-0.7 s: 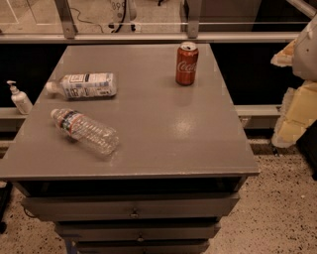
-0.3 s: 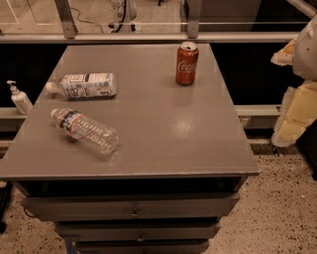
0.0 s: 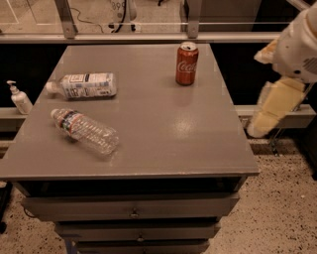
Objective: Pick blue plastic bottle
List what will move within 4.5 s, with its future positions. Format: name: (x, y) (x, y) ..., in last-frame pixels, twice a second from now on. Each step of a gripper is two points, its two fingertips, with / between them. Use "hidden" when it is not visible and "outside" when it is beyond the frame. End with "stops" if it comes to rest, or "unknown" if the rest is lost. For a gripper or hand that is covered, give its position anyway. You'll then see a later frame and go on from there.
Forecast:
plastic bottle with blue and white label: (83, 86) (83, 86) (83, 86) (83, 86) (83, 86) (83, 86) (83, 86) (82, 85) (81, 81) (81, 70)
robot gripper: (254, 133)/(257, 58) (192, 108)/(201, 48) (156, 94)/(171, 41) (136, 89)/(155, 38) (119, 89)/(138, 43) (104, 90)/(120, 48) (92, 94)/(105, 54) (89, 92)/(96, 63) (89, 86)/(93, 66) (92, 77)/(95, 57)

